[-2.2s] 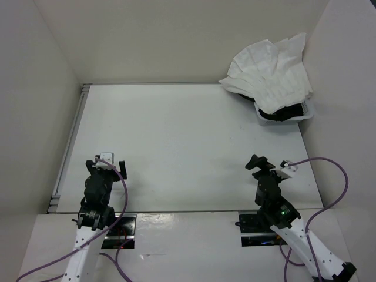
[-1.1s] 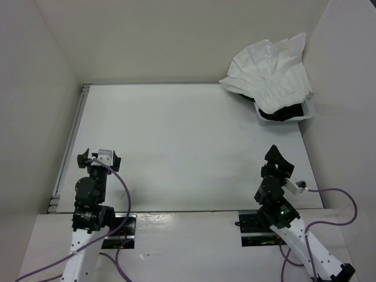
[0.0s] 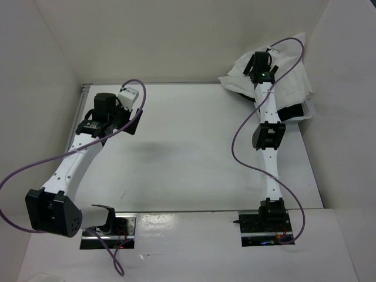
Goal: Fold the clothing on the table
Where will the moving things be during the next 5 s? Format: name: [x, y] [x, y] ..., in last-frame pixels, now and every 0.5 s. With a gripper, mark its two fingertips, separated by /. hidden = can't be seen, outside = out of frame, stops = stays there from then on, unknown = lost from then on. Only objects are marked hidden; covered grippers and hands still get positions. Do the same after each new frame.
white pleated skirt: [271, 75] [271, 75] [271, 75] [271, 75] [271, 75] [271, 74] [223, 74] [188, 109] [161, 143] stops
robot's left gripper: [118, 115]/[136, 124] [120, 121]/[138, 130] [118, 122]/[137, 132] [115, 119]/[134, 129] [114, 121]/[134, 131] [114, 122]/[133, 133] [110, 117]/[131, 126] [79, 99]/[107, 104] [84, 111]/[109, 117] [98, 117]/[119, 125] [108, 132]/[126, 143]
robot's right gripper: [249, 72]/[263, 79] [255, 73]/[259, 75] [263, 78]/[263, 78] [247, 65]/[263, 75] [250, 78]/[261, 84] [258, 79]/[258, 79] [228, 41]/[228, 41] [173, 84]/[173, 84] [140, 104]/[161, 97] [179, 89]/[205, 93] [204, 140]/[219, 149]

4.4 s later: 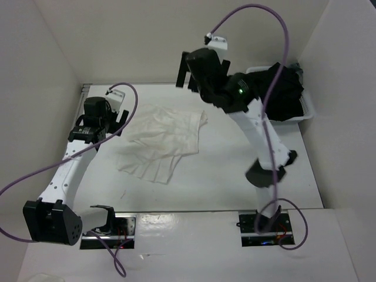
white pleated skirt: [161, 143] [161, 143] [161, 143] [161, 142] [164, 139] [168, 145] [211, 169] [205, 170] [200, 170] [194, 169] [184, 173]
robot's left gripper: [98, 117]/[118, 124] [108, 133]/[126, 143] [117, 135]/[130, 148] [126, 144]/[128, 145] [125, 140]/[136, 155] [124, 104]/[140, 117] [161, 110]/[172, 127] [190, 124]/[198, 144] [200, 136]/[208, 154] [198, 143]/[198, 143] [188, 147]/[188, 148]
robot's right gripper: [182, 77]/[208, 81] [207, 143]/[223, 152] [183, 146]/[197, 156] [182, 138]/[191, 150] [190, 144]/[190, 144] [195, 112]/[195, 112] [220, 156]/[220, 156] [210, 140]/[210, 140] [204, 137]/[204, 137] [217, 120]/[227, 132] [225, 131]/[238, 144]

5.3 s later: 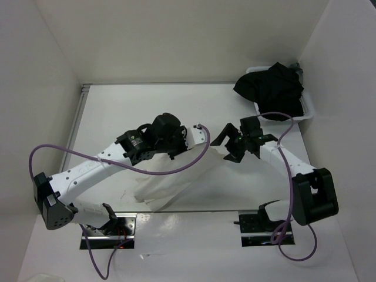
white pleated skirt: [178, 175] [183, 164] [189, 154] [181, 170] [184, 155] [184, 153] [184, 153] [183, 151] [185, 154] [189, 164] [190, 166]
robot's left gripper: [187, 146]/[187, 147] [187, 148]/[188, 149] [178, 134]/[179, 134] [173, 140]/[173, 141] [157, 120]/[161, 122] [142, 118]/[154, 124] [143, 147]/[154, 153] [152, 156]/[152, 156] [150, 139]/[150, 139] [139, 164]/[146, 169] [154, 127]/[163, 135]
robot's right gripper: [211, 144]/[224, 157] [209, 154]/[216, 161] [222, 125]/[222, 125] [212, 125]/[212, 125] [204, 117]/[208, 119] [209, 108]/[226, 116] [210, 150]/[226, 158] [218, 158]/[218, 158] [218, 140]/[218, 140] [227, 159]/[240, 167] [224, 144]/[230, 147]

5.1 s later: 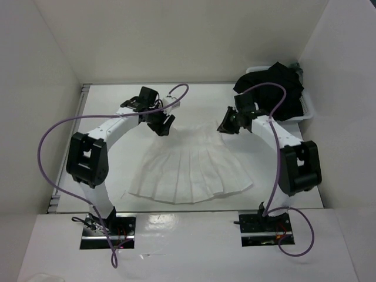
robot's left gripper: [161, 126]/[168, 134] [159, 125]/[167, 131] [153, 101]/[166, 109] [129, 140]/[143, 149] [119, 143]/[129, 158] [139, 149]/[137, 169] [196, 176]/[187, 195] [194, 180]/[187, 199] [200, 185]/[196, 198] [203, 186]/[203, 186] [202, 178]/[202, 178]
robot's right gripper: [218, 130]/[220, 131] [208, 128]/[208, 128] [209, 114]/[221, 121] [231, 147]/[247, 158] [235, 152]/[250, 165] [221, 157]/[238, 169] [229, 148]/[244, 161] [239, 142]/[253, 156] [239, 141]/[252, 155] [240, 140]/[254, 154] [242, 134]/[256, 147]

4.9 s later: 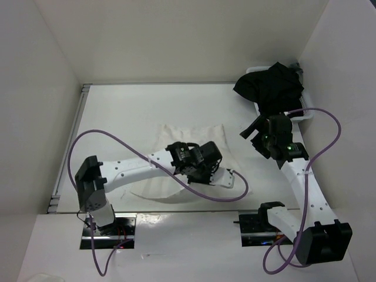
white pleated skirt: [190, 165] [194, 169] [199, 151] [195, 145] [190, 142] [187, 141] [190, 141] [191, 142] [190, 143] [189, 144] [191, 141]
robot's left gripper: [201, 179]/[201, 179] [197, 142]/[197, 142] [204, 126]/[204, 126] [200, 127]/[202, 137] [171, 81]/[181, 94] [117, 144]/[124, 160] [135, 142]/[140, 159] [144, 150]/[145, 153] [139, 148]/[139, 148] [125, 149]/[125, 149] [134, 135]/[134, 135]
robot's right gripper: [242, 134]/[256, 147] [240, 136]/[255, 149] [234, 140]/[250, 150] [210, 152]/[230, 155] [195, 164]/[214, 158] [186, 178]/[203, 165] [188, 177]/[204, 165] [198, 167]/[199, 166] [212, 150]/[212, 150] [245, 138]/[245, 138] [259, 144]/[259, 144]

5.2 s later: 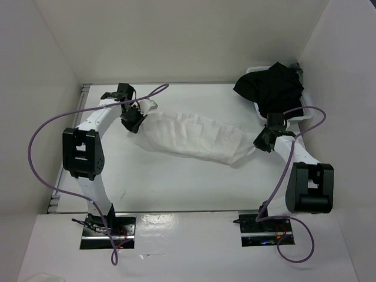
robot's left gripper: [137, 132]/[137, 132] [125, 120]/[137, 128] [166, 126]/[176, 138] [167, 141]/[176, 153] [173, 147]/[182, 159] [173, 148]/[182, 160] [173, 148]/[182, 159] [178, 132]/[188, 145] [171, 140]/[182, 151] [172, 143]/[181, 151] [159, 135]/[170, 142]
robot's right gripper: [257, 146]/[257, 146] [248, 126]/[263, 135] [213, 142]/[215, 143] [204, 139]/[215, 144] [220, 151]/[230, 166] [223, 150]/[231, 167] [218, 142]/[222, 158] [225, 151]/[225, 152] [229, 134]/[230, 135] [197, 141]/[198, 141] [193, 142]/[193, 142]

